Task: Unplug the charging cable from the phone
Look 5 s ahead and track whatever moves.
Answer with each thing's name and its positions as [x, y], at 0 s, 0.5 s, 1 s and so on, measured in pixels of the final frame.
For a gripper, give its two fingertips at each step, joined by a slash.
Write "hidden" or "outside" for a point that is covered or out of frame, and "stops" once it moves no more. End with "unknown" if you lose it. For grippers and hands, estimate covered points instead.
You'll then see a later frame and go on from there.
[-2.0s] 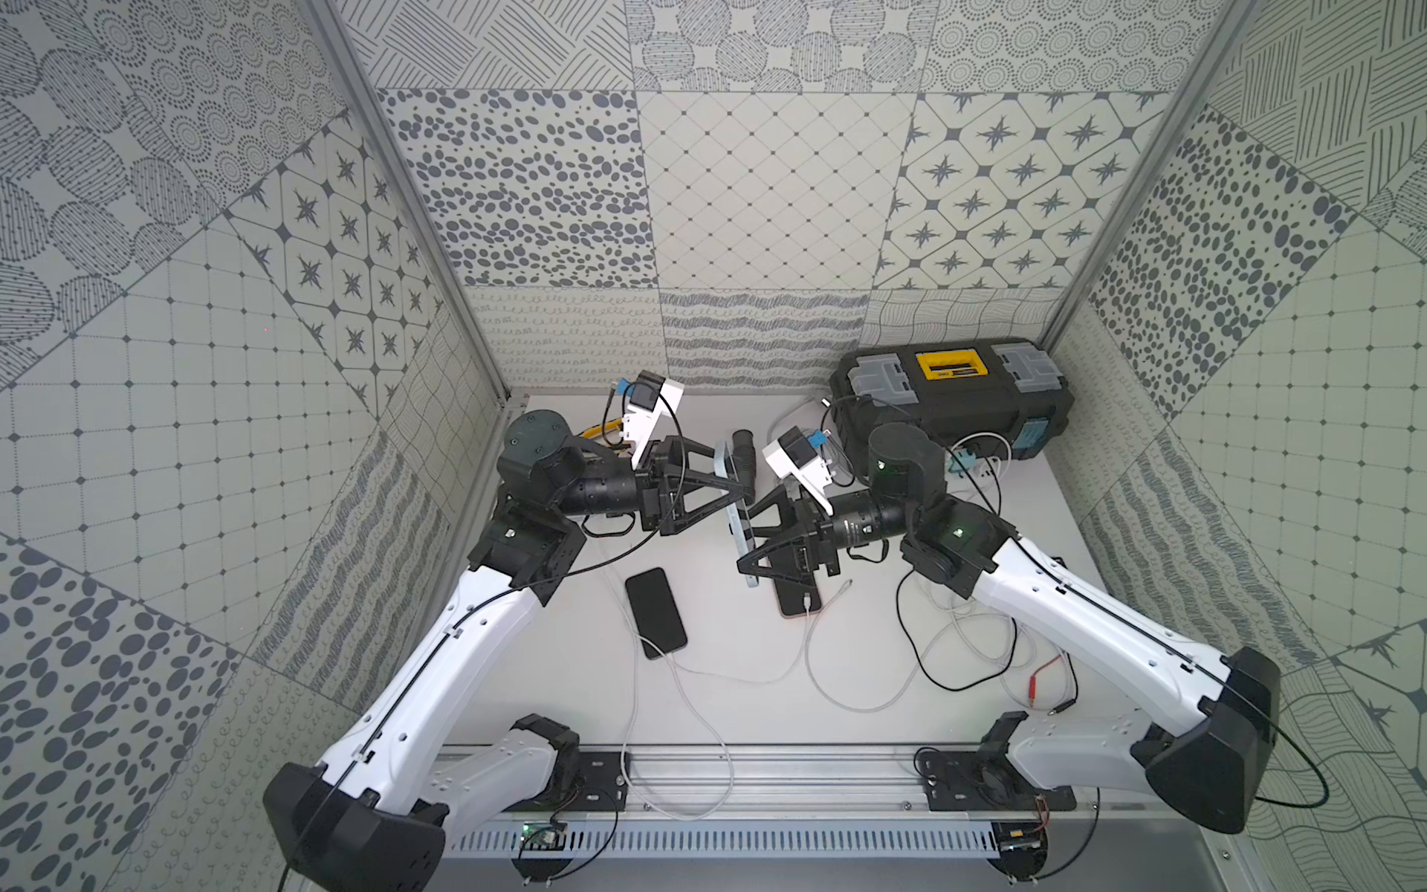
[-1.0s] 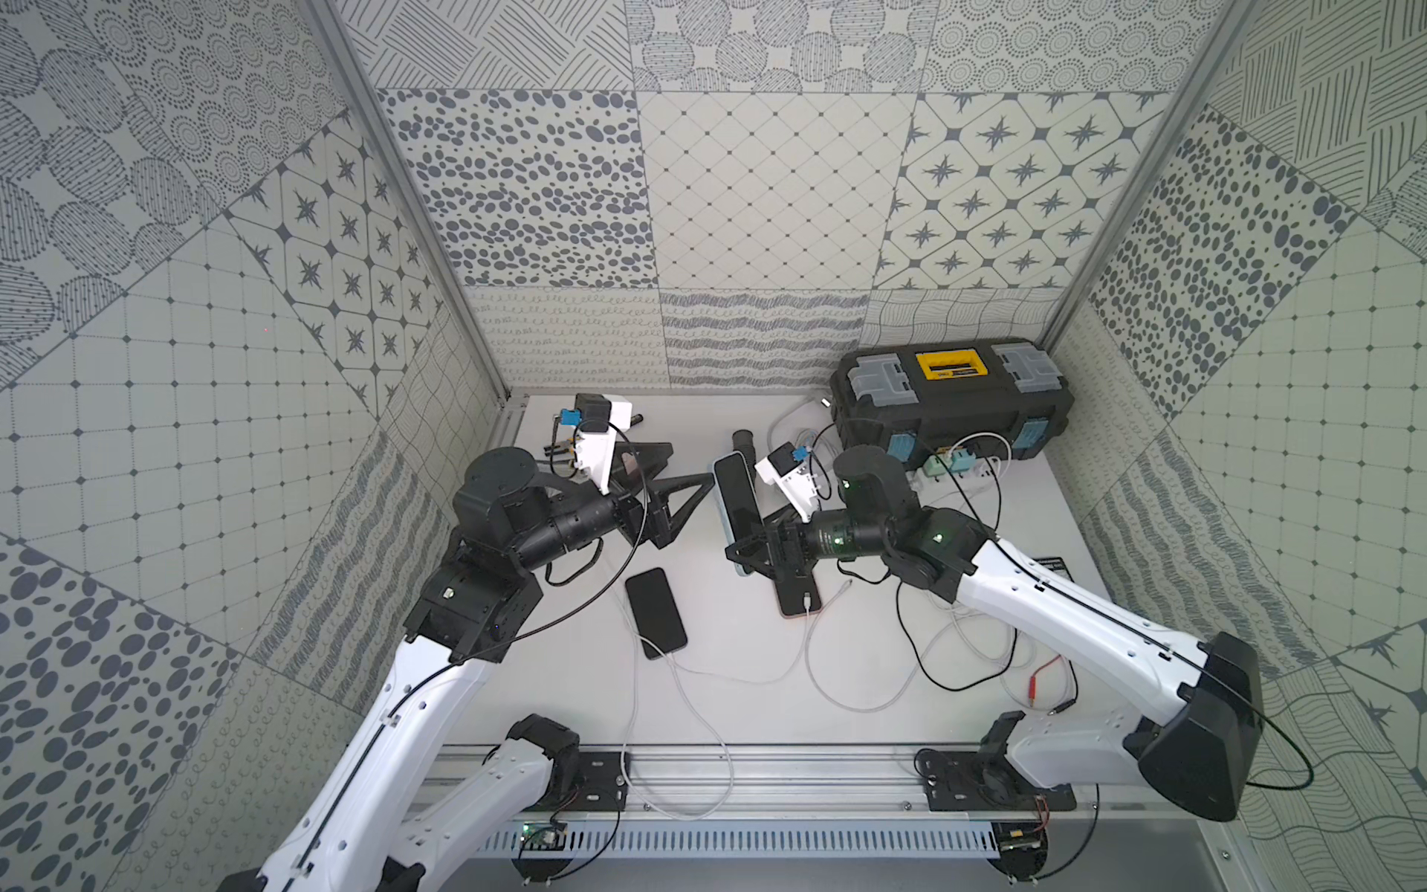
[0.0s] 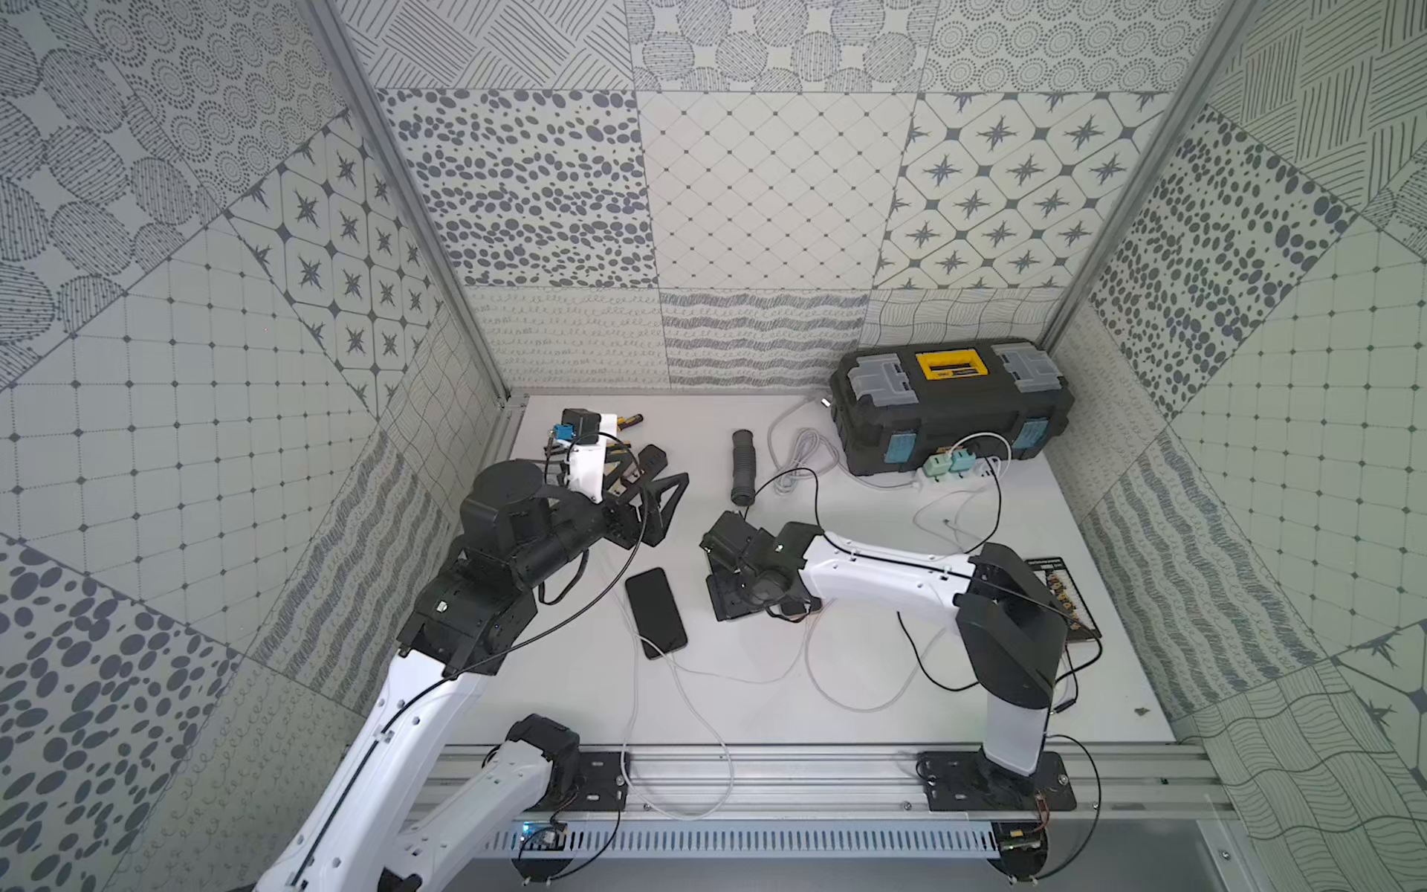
phone with bright blue edge: [656, 611] [656, 611] [656, 611] [656, 611] [656, 611] [656, 611] [656, 611] [658, 610] [669, 595] [687, 560] [706, 552]
white charging cable: [667, 718] [667, 718] [667, 718] [667, 718] [667, 718] [667, 718] [667, 718] [668, 717] [677, 710] [691, 696] [698, 693]
left gripper: [687, 477]/[664, 457] [685, 479]/[664, 459] [675, 487]/[659, 467] [653, 500]/[640, 483] [622, 515]/[613, 500] [614, 516]/[607, 502] [612, 518]/[605, 505] [613, 519]/[606, 506] [618, 516]/[610, 504] [629, 513]/[618, 504] [658, 509]/[640, 511]
right gripper: [713, 607]/[751, 598] [713, 618]/[756, 609] [704, 610]/[756, 599] [668, 610]/[721, 599] [629, 620]/[678, 609] [626, 620]/[678, 608] [628, 623]/[678, 610] [631, 624]/[679, 610] [644, 607]/[690, 594] [667, 569]/[709, 555] [689, 547]/[723, 540]

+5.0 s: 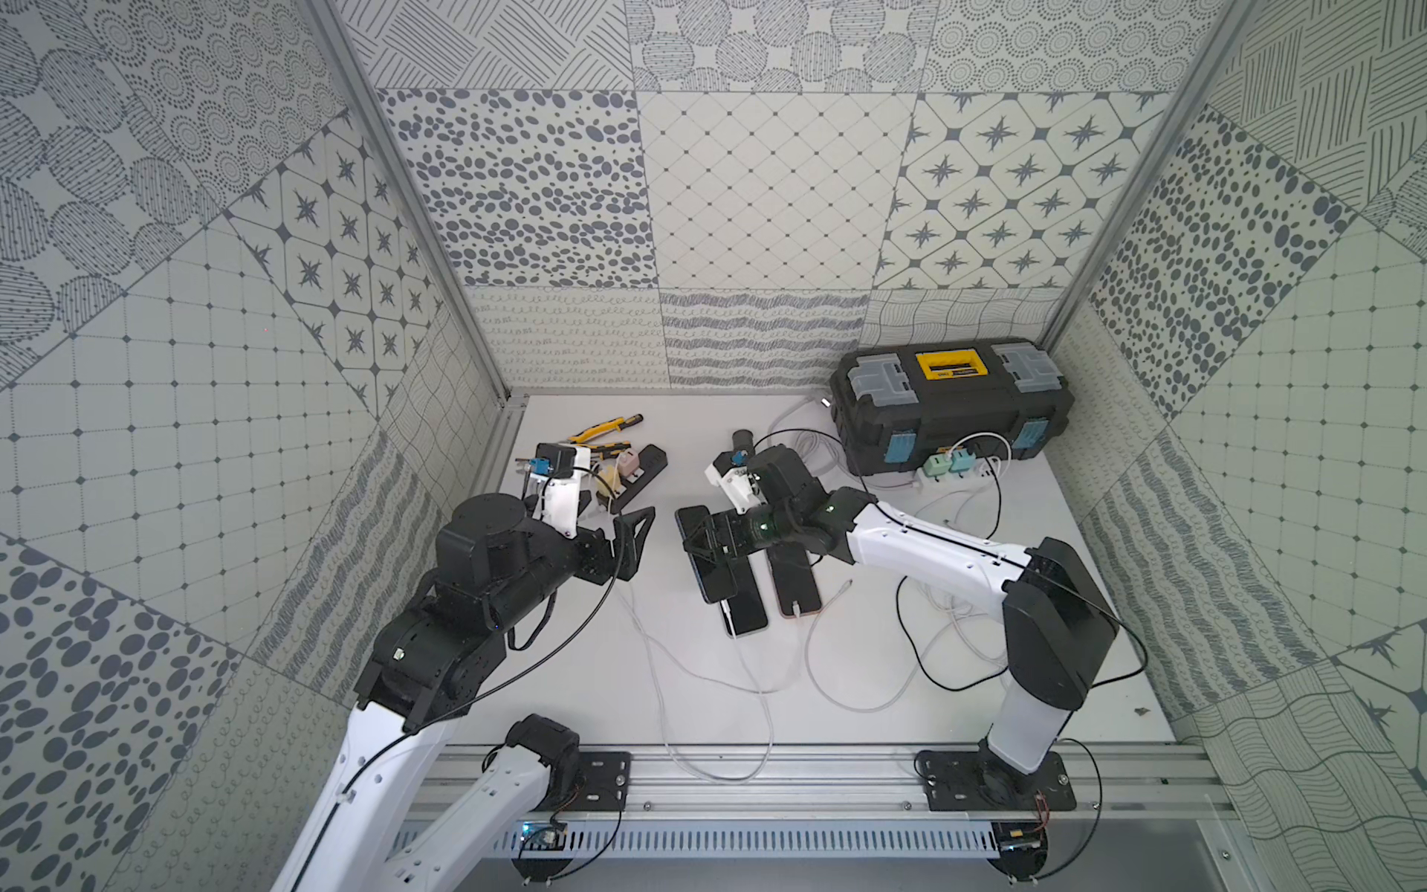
phone with bright blue edge: [705, 553] [722, 531] [747, 533] [745, 535] [736, 541] [730, 544] [729, 544] [727, 536] [724, 523] stops
left gripper: [656, 508]/[638, 511] [687, 515]/[669, 511] [718, 504]/[680, 484] [730, 498]/[703, 487] [731, 502]/[713, 488] [731, 502]/[716, 490] [731, 502]/[716, 491] [729, 496]/[714, 485] [729, 486]/[713, 475] stops
right gripper: [687, 549]/[722, 542] [713, 520]/[729, 513] [738, 520]/[747, 504] [736, 523]/[744, 506] [727, 528]/[734, 512] [723, 531]/[729, 515] [722, 533]/[729, 515] [752, 572]/[737, 539] [758, 596]/[750, 569] [758, 603]/[754, 588] [756, 611]/[756, 600]

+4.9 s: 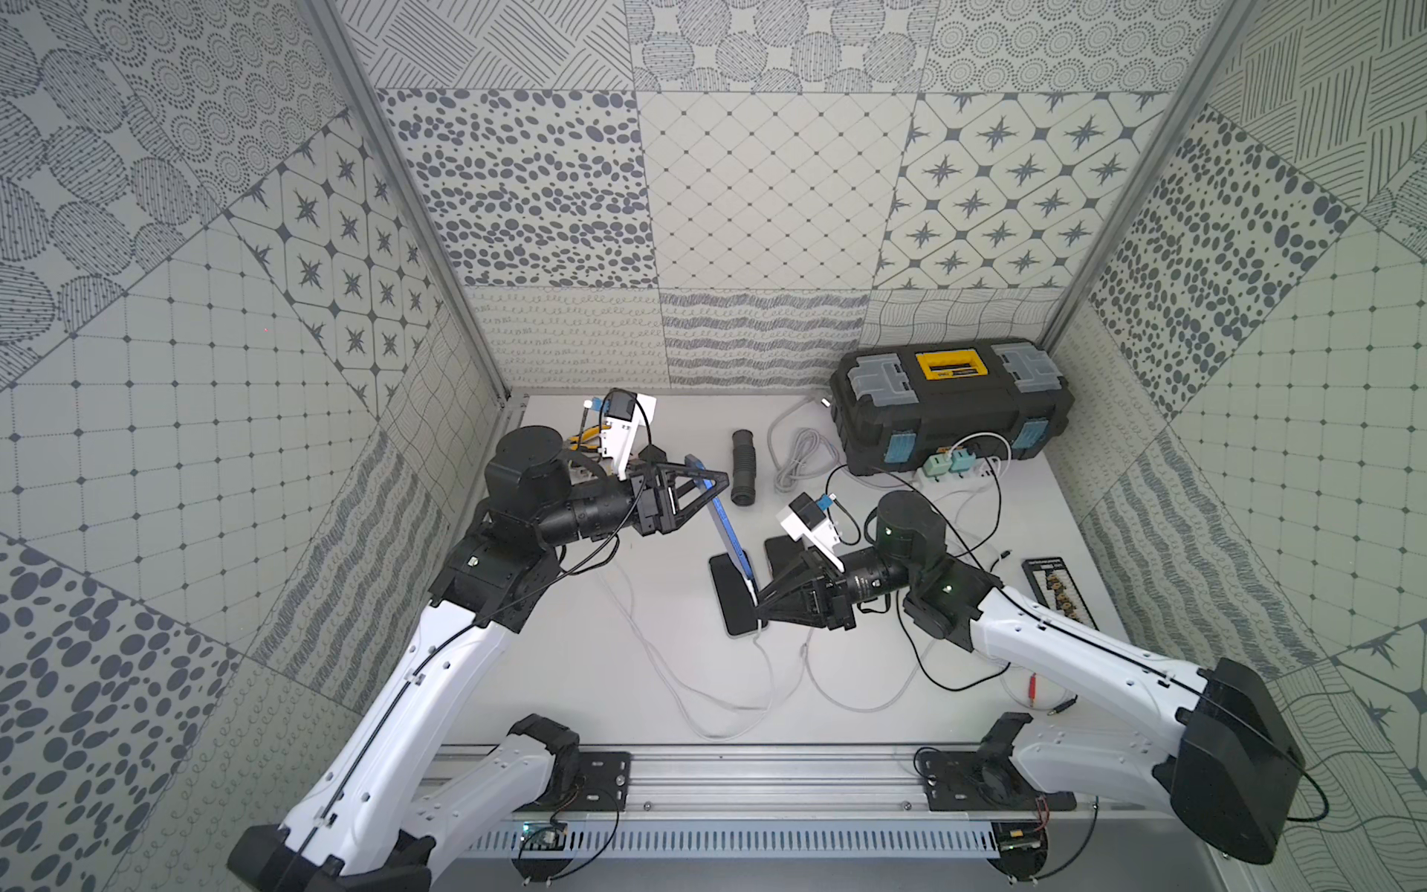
left gripper: [729, 479]/[713, 471] [727, 478]/[712, 469] [725, 476]/[710, 468] [722, 477]/[707, 468] [720, 477]/[705, 468] [723, 478]/[707, 469] [726, 491]/[710, 475] [729, 505]/[712, 478] stops
right gripper: [756, 611]/[756, 600] [754, 611]/[756, 603] [755, 613]/[757, 606] [760, 618]/[762, 611] [788, 650]/[790, 643] [798, 632]/[800, 625] [767, 590]/[769, 574] [761, 591]/[756, 551] [742, 585]/[735, 541] [728, 586]/[724, 536] [724, 587]/[722, 538]

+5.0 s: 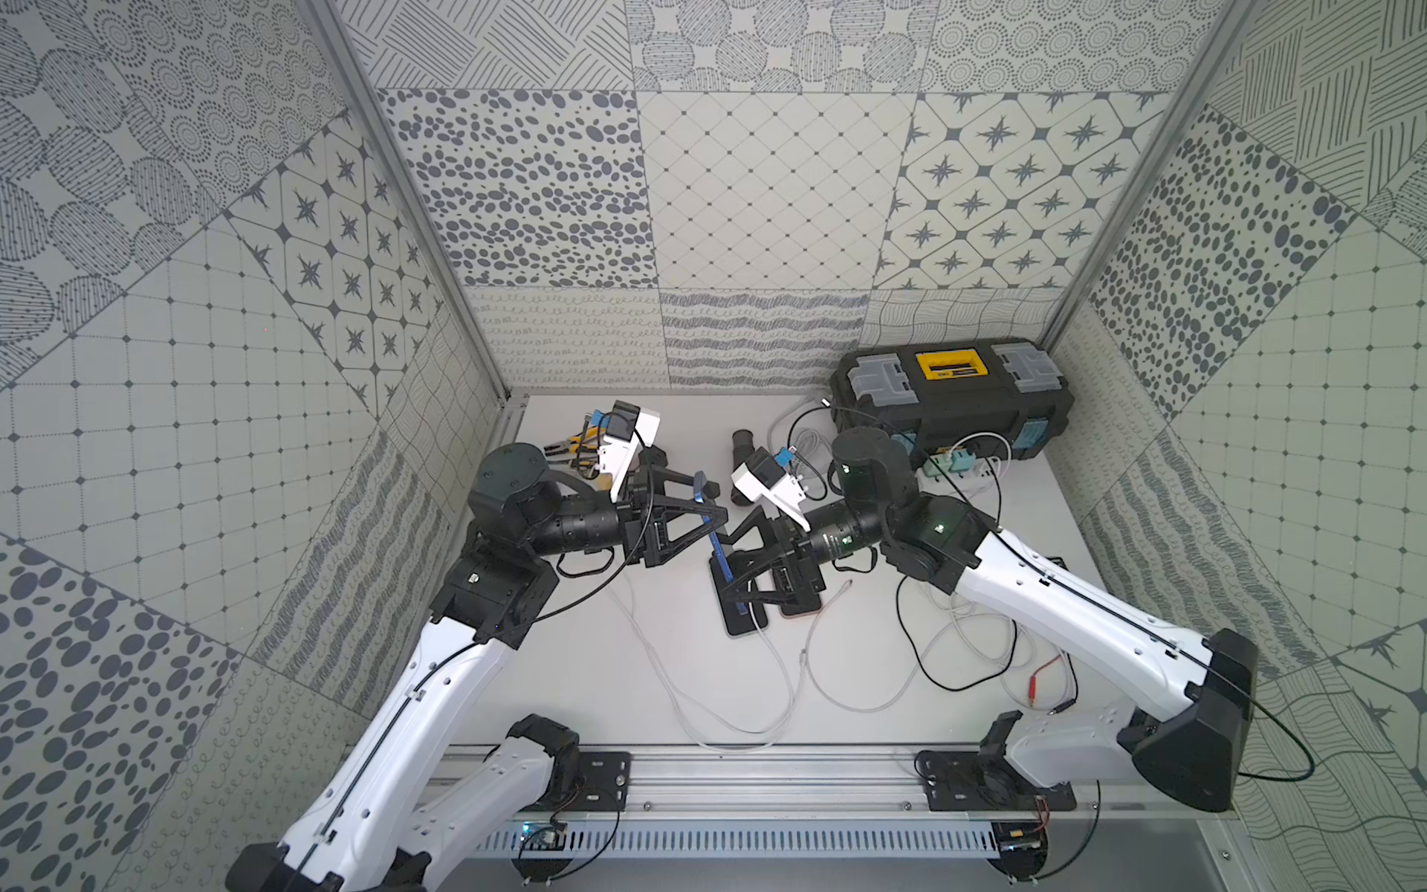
phone with bright blue edge: [718, 537] [711, 535] [704, 541] [696, 549] [681, 572] [673, 602] stops
left gripper: [727, 513]/[713, 482] [722, 520]/[707, 479] [702, 497]/[684, 468] [683, 477]/[664, 457] [677, 476]/[662, 457] [676, 477]/[662, 457] [676, 480]/[662, 460] [676, 483]/[662, 463] [676, 485]/[662, 465] [676, 492]/[661, 478] [679, 515]/[658, 512]
right gripper: [725, 586]/[722, 537] [718, 589]/[720, 540] [700, 585]/[720, 554] [682, 585]/[719, 571] [666, 609]/[707, 600] [653, 633]/[698, 622] [655, 639]/[701, 628] [654, 642]/[704, 631] [651, 638]/[705, 627] [679, 595]/[729, 583] [773, 548]/[808, 537]

